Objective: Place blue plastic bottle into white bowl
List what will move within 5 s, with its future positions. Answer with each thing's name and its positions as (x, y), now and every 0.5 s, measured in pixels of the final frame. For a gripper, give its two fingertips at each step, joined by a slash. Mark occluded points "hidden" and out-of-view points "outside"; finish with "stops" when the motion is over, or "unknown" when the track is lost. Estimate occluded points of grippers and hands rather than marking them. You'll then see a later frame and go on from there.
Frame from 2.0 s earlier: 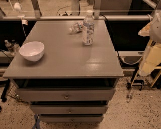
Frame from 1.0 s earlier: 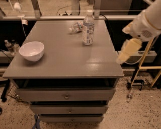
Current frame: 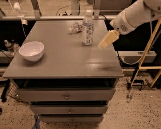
clear plastic bottle with blue and white label: (88, 29) (88, 29) (88, 29) (88, 29) (87, 29) (86, 28) (85, 27) (84, 20) (84, 17) (80, 16) (68, 16)
robot gripper: (100, 47)/(110, 23) (94, 41)/(104, 20) (89, 37)/(99, 18) (83, 34)/(92, 18) (80, 31)/(87, 19) (80, 29)/(85, 21) (79, 27)/(82, 22) (79, 20)/(82, 15) (78, 17)/(81, 13) (75, 16)/(78, 11) (63, 16)/(66, 10)

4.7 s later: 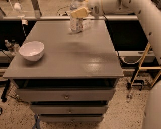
clear plastic bottle with blue and white label: (76, 14) (64, 16) (59, 18) (56, 20) (47, 22) (38, 23) (30, 24) (25, 25) (28, 29) (30, 33) (28, 38)
robot gripper: (71, 14)/(74, 9) (59, 17)/(62, 11) (54, 19)/(58, 12) (51, 20)/(55, 13) (42, 22)/(45, 14) (33, 24)/(36, 15) (26, 25)/(29, 16) (21, 27)/(24, 18) (23, 31)/(26, 21) (26, 35)/(28, 25) (24, 39)/(27, 29)

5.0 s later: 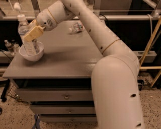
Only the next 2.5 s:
robot gripper: (24, 39)/(27, 29) (23, 39)/(26, 29) (24, 42)/(25, 28) (26, 45)/(26, 26) (36, 45)/(33, 26) (56, 49)/(58, 28)

